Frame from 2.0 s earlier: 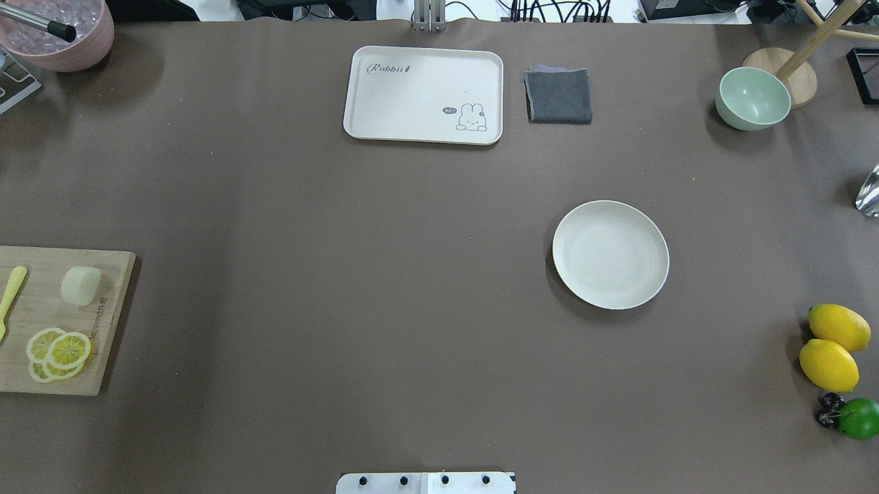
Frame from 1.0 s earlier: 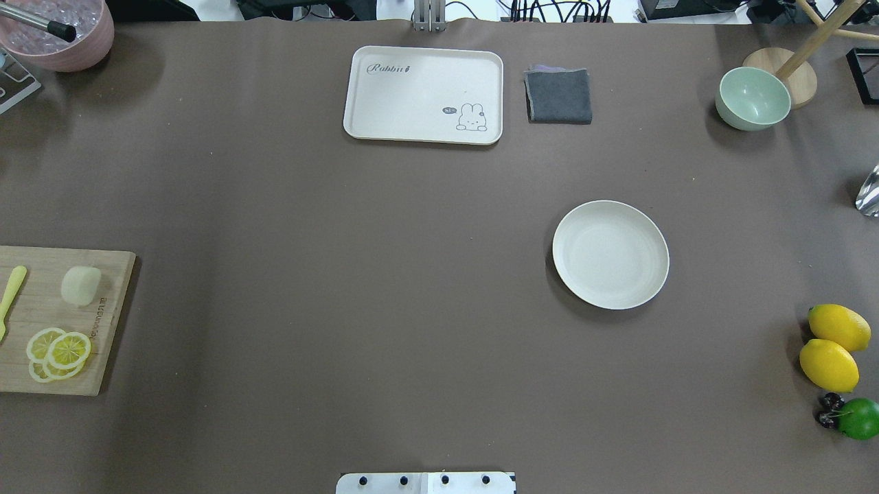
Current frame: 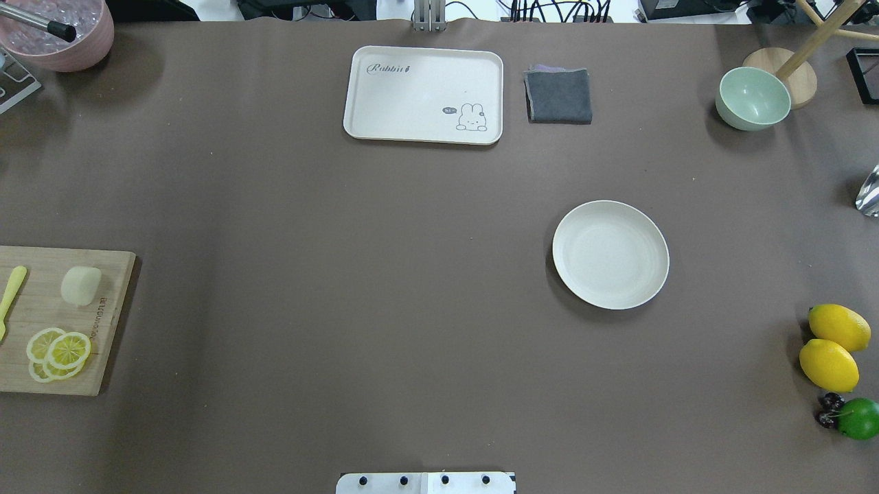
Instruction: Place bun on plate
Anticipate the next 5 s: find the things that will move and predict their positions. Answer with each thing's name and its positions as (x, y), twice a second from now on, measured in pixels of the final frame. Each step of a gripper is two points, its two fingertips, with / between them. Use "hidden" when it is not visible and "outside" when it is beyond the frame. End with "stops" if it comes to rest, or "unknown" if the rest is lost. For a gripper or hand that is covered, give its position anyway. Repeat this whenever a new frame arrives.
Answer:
round white plate: (611, 254) (611, 254) (611, 254) (611, 254) (611, 254) (611, 254) (610, 254) (588, 250) (528, 242) (470, 263) (448, 279)
robot's left gripper: outside outside outside outside outside outside outside outside outside (16, 242)/(69, 247) (57, 272)/(106, 278)
robot's right gripper: outside outside outside (801, 244)/(843, 241) (712, 248)/(750, 245) (654, 249)/(689, 247) (647, 252)/(662, 251) (640, 245)/(643, 245) (580, 241)/(583, 242) (522, 266)/(525, 266) (501, 282)/(503, 282)

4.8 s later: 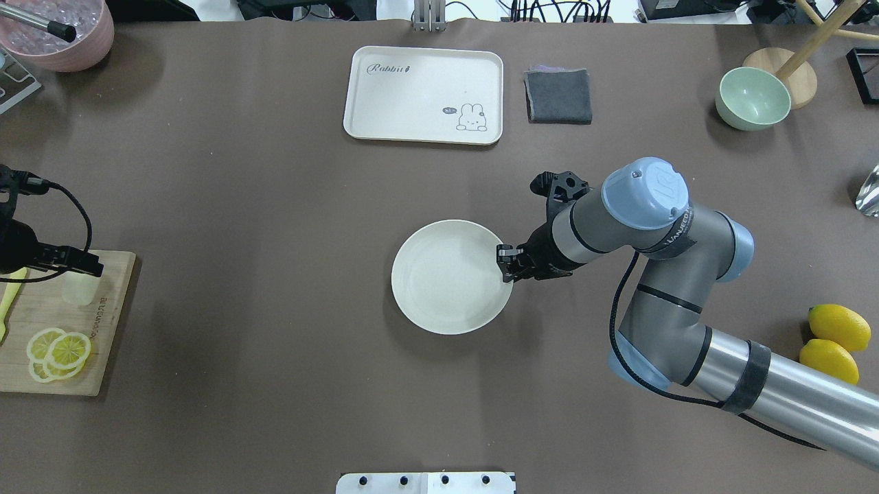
pale steamed bun: (81, 285) (81, 285) (81, 283) (100, 276) (223, 256) (343, 269) (408, 283) hidden hidden hidden hidden
robot's left gripper: (48, 263)/(98, 268) (66, 277)/(110, 284) (84, 280)/(98, 282) (108, 268)/(115, 269) (230, 246)/(235, 246) (350, 266)/(356, 266) (420, 279)/(426, 279) (440, 290)/(445, 290) (442, 294)/(447, 294) (428, 294)/(460, 293) (423, 289)/(462, 288)
robot's right gripper: (506, 278)/(508, 278) (496, 283)/(500, 283) (476, 273)/(517, 282) (506, 237)/(553, 250) (615, 199)/(660, 206) (744, 198)/(789, 198) (823, 218)/(869, 212) (855, 233)/outside (853, 233)/outside (848, 229)/outside (847, 227)/outside

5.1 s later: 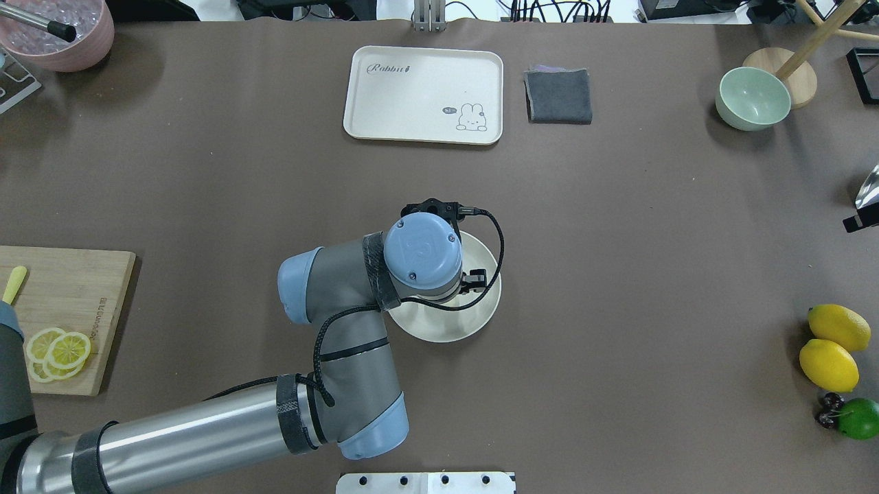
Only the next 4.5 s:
robot's left gripper: (423, 288)/(462, 287) (424, 276)/(464, 274) (343, 236)/(387, 239) (144, 176)/(190, 190) outside outside outside stops
robot's right gripper: (847, 227)/outside (848, 228)/outside outside outside outside outside outside outside stops

